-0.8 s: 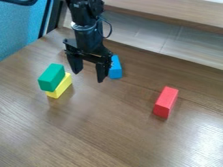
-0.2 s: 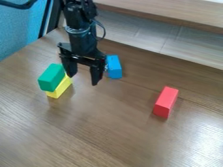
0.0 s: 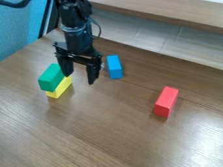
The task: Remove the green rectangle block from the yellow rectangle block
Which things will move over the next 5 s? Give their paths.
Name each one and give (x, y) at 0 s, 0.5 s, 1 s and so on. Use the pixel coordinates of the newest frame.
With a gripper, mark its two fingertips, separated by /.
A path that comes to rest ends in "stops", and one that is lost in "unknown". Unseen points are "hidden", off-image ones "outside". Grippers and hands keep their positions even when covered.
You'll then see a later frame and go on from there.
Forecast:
green rectangular block: (52, 77) (52, 77) (52, 77) (52, 77) (52, 77) (51, 77) (49, 73) (63, 70) (82, 84) (95, 114) (99, 120)
black robot gripper: (67, 76)/(91, 84) (47, 61)/(72, 67) (39, 63)/(64, 68) (31, 66)/(56, 69) (31, 73)/(57, 75) (33, 81)/(57, 83) (36, 83)/(58, 85) (53, 79)/(71, 82) (72, 91)/(89, 97) (84, 120)/(100, 128) (87, 126)/(103, 134)

